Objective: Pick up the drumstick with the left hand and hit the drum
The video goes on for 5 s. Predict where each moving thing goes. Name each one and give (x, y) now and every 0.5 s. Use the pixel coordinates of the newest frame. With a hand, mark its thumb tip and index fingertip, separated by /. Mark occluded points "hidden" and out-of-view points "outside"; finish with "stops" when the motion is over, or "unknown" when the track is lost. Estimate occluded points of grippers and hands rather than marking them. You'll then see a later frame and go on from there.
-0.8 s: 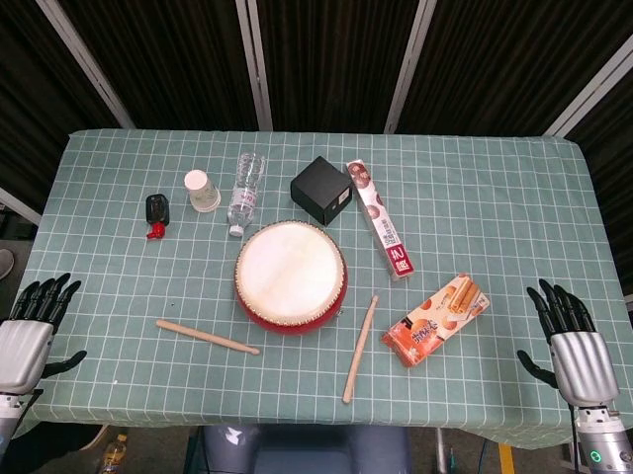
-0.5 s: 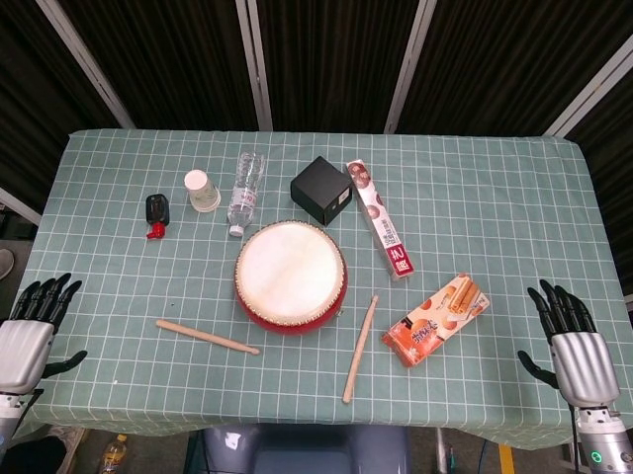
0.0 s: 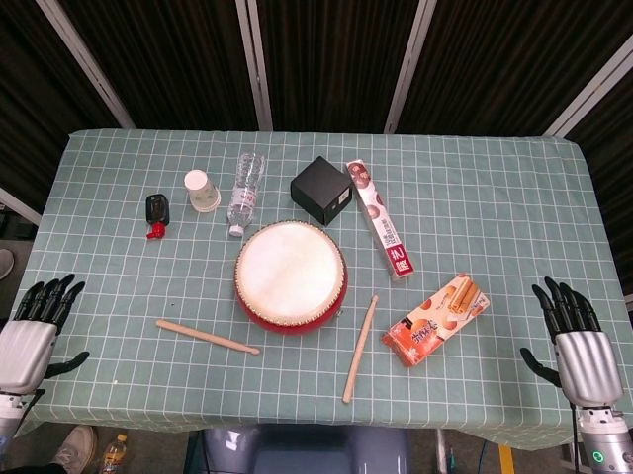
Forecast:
wooden drumstick: (208, 337) (208, 337) (208, 337) (208, 337) (208, 337) (208, 337) (208, 336) (209, 329) (213, 310) (221, 271) (218, 254)
left robot hand: (88, 354)/(84, 283) (101, 355)/(107, 286) (130, 347)/(136, 301) (163, 336)/(166, 319) (180, 338)/(184, 322) (186, 337)/(189, 324) (189, 336)/(191, 326) (188, 330)/(189, 320) (190, 313)/(189, 302) (199, 278)/(195, 266) (198, 262)/(193, 251)

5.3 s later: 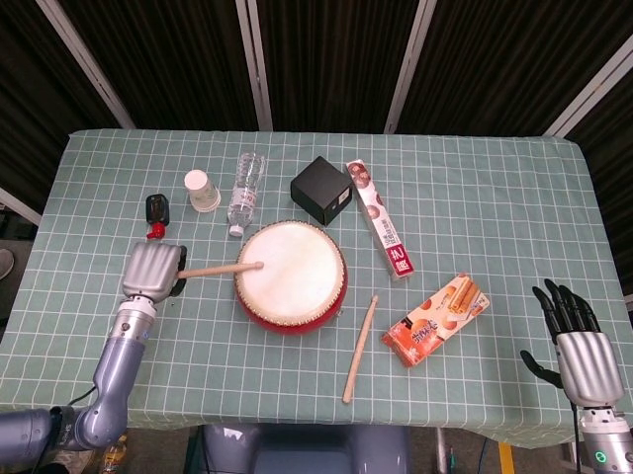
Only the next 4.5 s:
wooden drumstick: (205, 272) (197, 266) (234, 231) (230, 268) (230, 272) (204, 279) (172, 307) hidden (174, 322) (174, 322)
left robot hand: (184, 278)/(181, 270) (177, 272)/(173, 262) (213, 238)/(208, 224) (205, 269)/(206, 260) (203, 274)/(203, 264) (179, 282)/(176, 271) (148, 317)/(147, 307) (148, 332)/(153, 310) (140, 337)/(149, 289) (131, 335)/(139, 275)

